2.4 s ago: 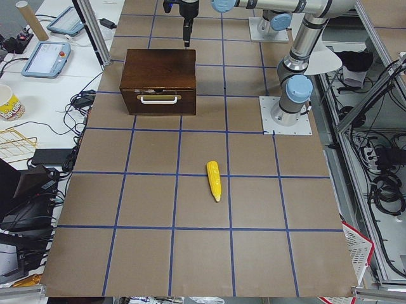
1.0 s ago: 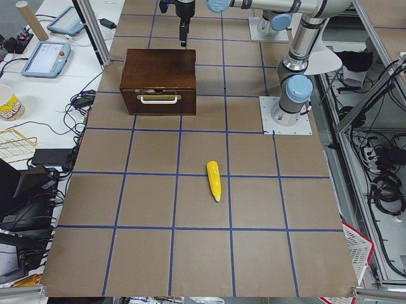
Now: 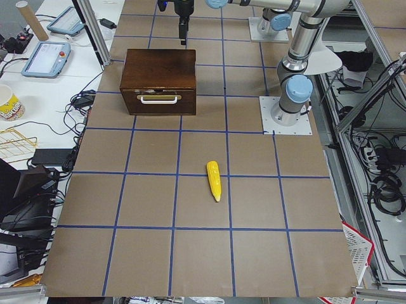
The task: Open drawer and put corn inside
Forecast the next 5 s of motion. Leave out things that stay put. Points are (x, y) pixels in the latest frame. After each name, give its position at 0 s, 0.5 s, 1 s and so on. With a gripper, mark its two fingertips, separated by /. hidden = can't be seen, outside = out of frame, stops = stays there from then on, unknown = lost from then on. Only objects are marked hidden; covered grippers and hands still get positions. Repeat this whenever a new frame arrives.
robot's left gripper: (181, 48)/(184, 35) (172, 70)/(173, 54) (169, 93)/(170, 75) (162, 107)/(163, 89) (161, 114)/(161, 96) (162, 117)/(163, 100) (163, 118)/(163, 100) (162, 119)/(162, 102) (163, 120)/(162, 103) (162, 121)/(162, 104) (160, 123)/(160, 106)

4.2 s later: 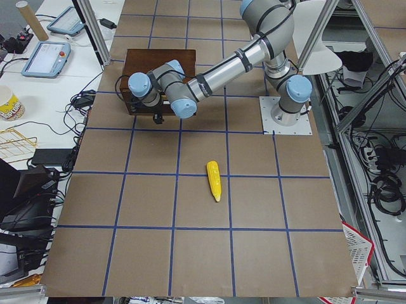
wooden drawer with white handle: (159, 87) (159, 89) (159, 91) (159, 95) (158, 99) (158, 104) (158, 106) stops
robot's left gripper: (163, 120)/(163, 103) (161, 122)/(161, 105) (159, 125)/(160, 108) (158, 130)/(159, 113) (159, 134)/(160, 117) (160, 139)/(160, 122) (159, 140)/(160, 123) (160, 144)/(160, 126) (160, 144)/(160, 126) (161, 139)/(162, 121) (168, 135)/(174, 117)

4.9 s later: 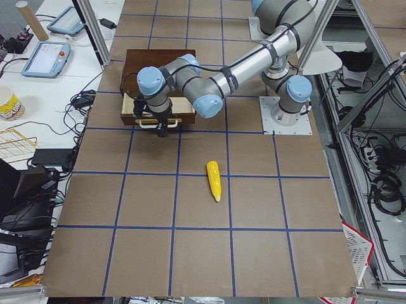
yellow corn cob: (214, 181) (214, 181) (214, 181) (214, 181) (214, 181) (213, 181) (211, 181) (208, 182) (193, 162) (177, 140) (171, 128)
robot's left gripper: (166, 135)/(171, 117) (185, 141)/(196, 124) (208, 163)/(223, 149) (208, 173)/(225, 164) (205, 173)/(223, 169) (204, 175)/(222, 172) (205, 178)/(218, 177) (204, 179)/(212, 178) (192, 172)/(200, 169) (171, 140)/(175, 136) (159, 108)/(162, 104)

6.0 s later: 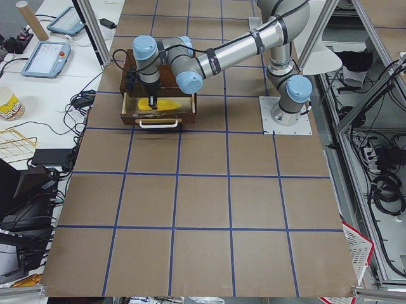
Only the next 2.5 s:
robot's left gripper: (155, 109)/(156, 104) (156, 112)/(156, 105) (156, 110)/(157, 95) (160, 80)/(164, 65) (178, 50)/(182, 36) (190, 45)/(194, 33)

